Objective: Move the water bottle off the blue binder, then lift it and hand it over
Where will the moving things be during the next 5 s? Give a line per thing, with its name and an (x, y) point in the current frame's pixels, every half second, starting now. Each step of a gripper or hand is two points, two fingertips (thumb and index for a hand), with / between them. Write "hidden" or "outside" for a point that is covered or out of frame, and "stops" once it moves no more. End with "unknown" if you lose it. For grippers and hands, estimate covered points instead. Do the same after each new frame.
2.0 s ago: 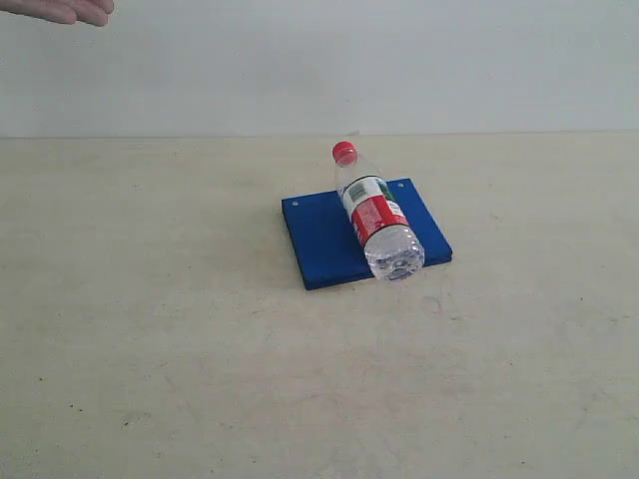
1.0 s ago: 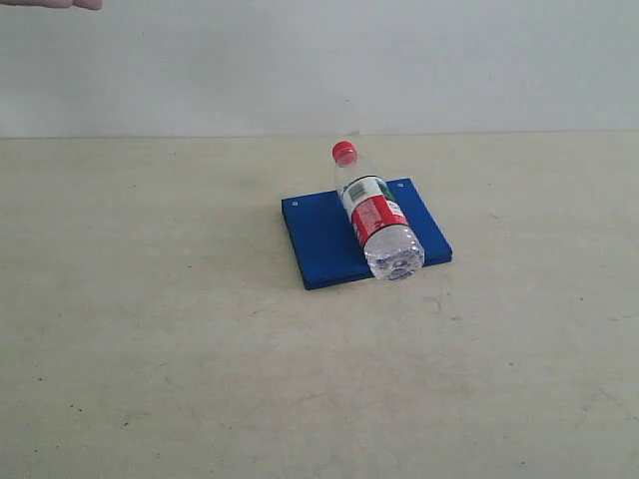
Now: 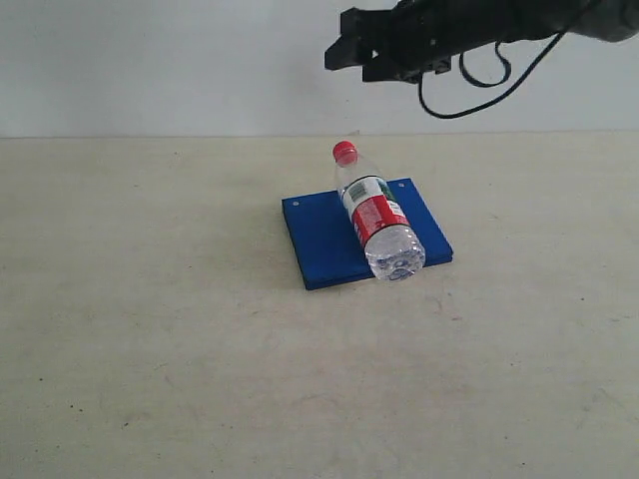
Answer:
clear water bottle with red cap: (375, 212) (362, 219) (323, 231) (231, 273) (153, 296) (109, 310) (86, 317) (79, 319) (81, 319) (85, 320) (116, 188)
robot's left gripper: outside outside outside outside outside outside outside (21, 187)/(58, 173) (66, 237)/(123, 219) (91, 246)/(119, 237) (70, 105)/(98, 94)
robot's right gripper: (322, 62)/(357, 75) (319, 151)/(352, 162) (303, 171)/(336, 181) (320, 153)/(333, 152) (407, 31)/(407, 31) outside outside outside stops

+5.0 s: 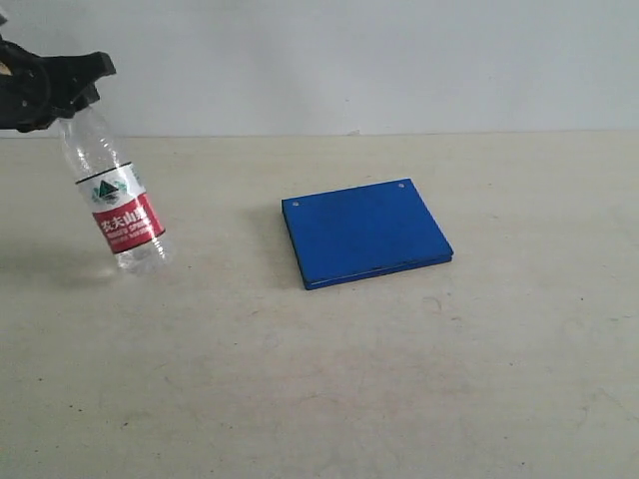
clear water bottle with red cap: (116, 188) (147, 157) (148, 161) stops
blue ring binder: (365, 234) (365, 234) (365, 234) (365, 234) (365, 234) (365, 234) (365, 234) (342, 235) (356, 238) (375, 240) (364, 237)
human hand: outside outside outside outside outside outside (290, 8)/(318, 26) (255, 2)/(295, 5) outside outside outside
robot's left gripper: (70, 105)/(98, 94) (100, 71)/(129, 66) outside (54, 139)/(98, 144) (189, 243)/(244, 233) (265, 255)/(313, 241) (269, 256)/(314, 241) (268, 258)/(313, 248) (267, 238)/(313, 227) (276, 165)/(323, 186) (280, 141)/(317, 182)
robot's right gripper: outside outside outside outside (577, 203)/(578, 203) (440, 206)/(474, 230) (418, 200)/(444, 226) (390, 207)/(406, 225) (371, 220)/(373, 221) (438, 253)/(439, 253) (417, 239)/(417, 238)

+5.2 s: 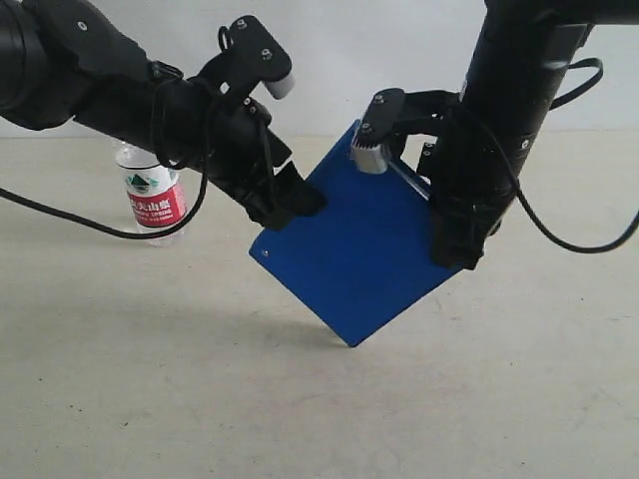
blue ring binder: (359, 236) (333, 261) (315, 218) (296, 175) (259, 154) (195, 167) (131, 179) (110, 152) (119, 102) (97, 87) (76, 79)
human hand: outside outside outside outside outside outside (243, 60)/(213, 82) (173, 115)/(166, 122) (81, 184)/(105, 171) (47, 169)/(75, 162) (29, 158)/(57, 152)
robot's left gripper: (288, 159)/(318, 206) (309, 190)/(328, 240) (321, 211)/(338, 257) (305, 191)/(324, 223) (215, 85)/(248, 123) (183, 92)/(230, 117) outside outside outside outside outside
robot's right gripper: (440, 265)/(441, 264) (462, 248)/(462, 248) (466, 246)/(466, 246) (544, 65)/(544, 65) outside stops

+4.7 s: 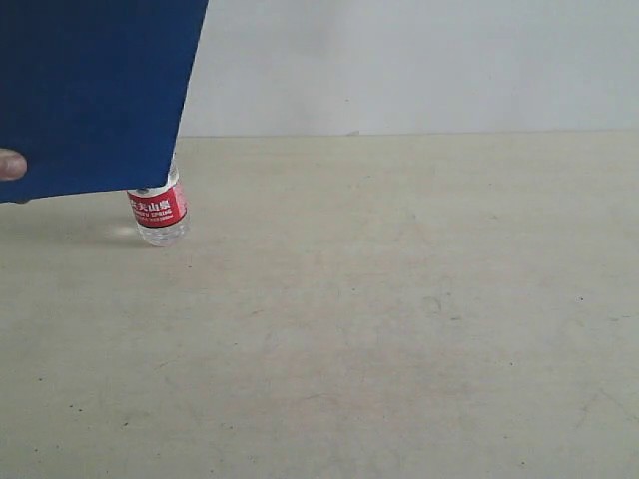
blue ring binder: (80, 85) (74, 76) (120, 45) hidden (284, 1) hidden hidden (295, 12) (287, 15) (269, 31) (275, 103)
human hand: (25, 166)/(55, 160) (32, 153)/(58, 148) (102, 20)/(128, 85) outside outside outside outside (235, 0)/(228, 17) (227, 0)/(215, 24) (226, 8)/(214, 72) (260, 82)/(240, 179)

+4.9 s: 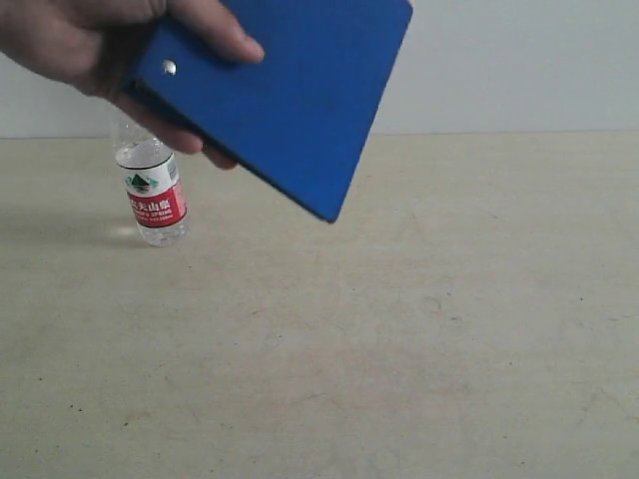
blue ring binder: (275, 72) (278, 226) (245, 234) (236, 214) (255, 250) (268, 293) (275, 305) (281, 317) (278, 311) (272, 300) (266, 290)
human hand: (263, 54)/(240, 155) (249, 197)/(240, 274) (223, 197)/(238, 279) (212, 170)/(234, 267) (232, 205)/(242, 310) (249, 247)/(250, 346) (255, 258)/(250, 350) (261, 269)/(250, 354) (258, 262)/(246, 345) (252, 250)/(241, 334) (247, 238)/(236, 324)

